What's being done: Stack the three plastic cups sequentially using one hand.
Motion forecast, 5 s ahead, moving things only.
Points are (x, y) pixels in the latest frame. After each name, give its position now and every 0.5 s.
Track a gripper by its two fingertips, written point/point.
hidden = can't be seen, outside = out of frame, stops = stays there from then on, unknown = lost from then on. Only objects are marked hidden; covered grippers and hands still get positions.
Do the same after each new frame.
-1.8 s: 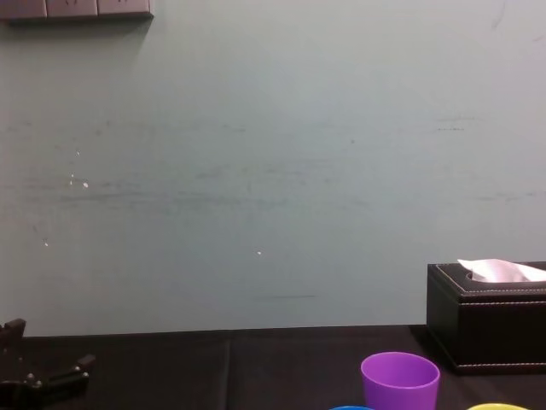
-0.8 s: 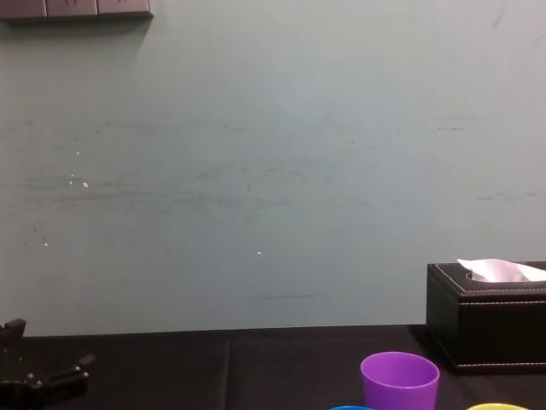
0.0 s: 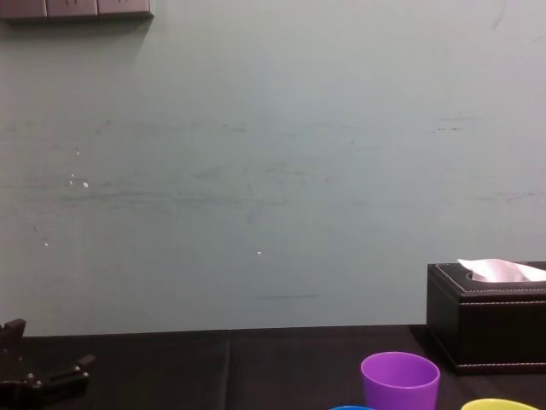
yellow plastic cup: (498, 406) (498, 406) (505, 398) (502, 347) (477, 299) (438, 307) (425, 311) (413, 315) (409, 319) (405, 324) (406, 327)
right gripper: outside outside outside (477, 349)/(510, 318) (448, 294)/(480, 269) (412, 303)/(443, 281) (399, 307)/(430, 285) (387, 311)/(419, 289) (384, 315)/(416, 293) (381, 319)/(412, 297) (381, 323)/(413, 301)

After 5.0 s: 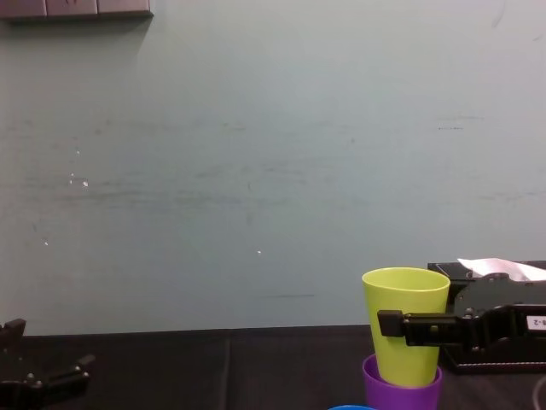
yellow plastic cup: (406, 327) (407, 327) (400, 394) stops
right gripper: (381, 323)/(413, 301) (382, 323)/(414, 301) (379, 326)/(416, 289) (379, 326)/(416, 289) (400, 319)/(437, 277) (465, 355)/(503, 307) (487, 394)/(537, 346) outside outside outside (375, 408)/(395, 408)

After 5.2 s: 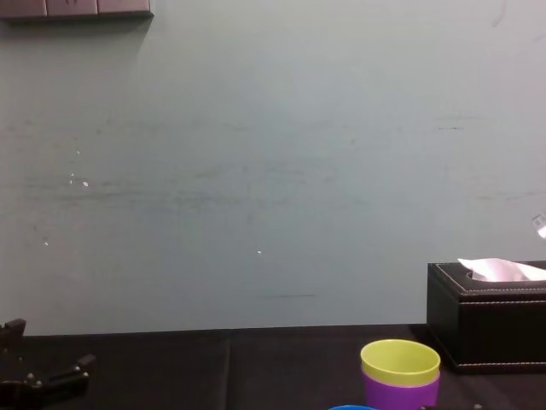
blue plastic cup: (352, 408) (352, 408) (352, 408) (350, 408) (350, 407) (357, 404) (369, 392) (383, 355) (396, 318) (405, 290) (401, 301)
right gripper: (375, 408)/(395, 408) (354, 408)/(374, 408) (340, 408)/(362, 408) (342, 408)/(361, 408) (343, 408)/(360, 408) (348, 408)/(366, 402) (357, 402)/(375, 382) (367, 359)/(387, 338) (377, 317)/(400, 295) (384, 285)/(409, 263) (381, 297)/(406, 274)

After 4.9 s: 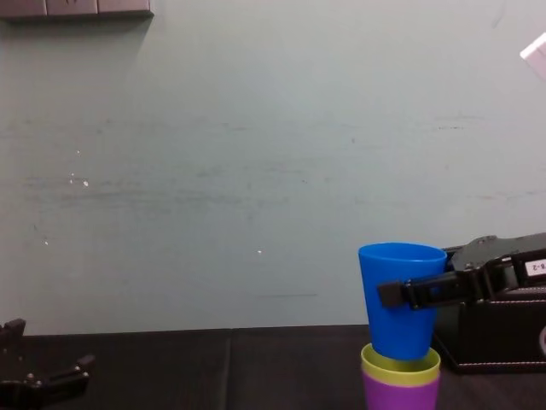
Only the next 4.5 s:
blue plastic cup: (402, 299) (399, 307) (400, 316) (400, 331) (400, 352) (400, 382) stops
right gripper: (381, 296)/(406, 272) (379, 303)/(404, 279) (379, 314)/(404, 289) (379, 318)/(403, 291) (379, 319)/(402, 288) (378, 319)/(404, 286) (387, 312)/(414, 279) (437, 279)/(469, 251) (495, 295)/(526, 268) (525, 325)/(544, 295)

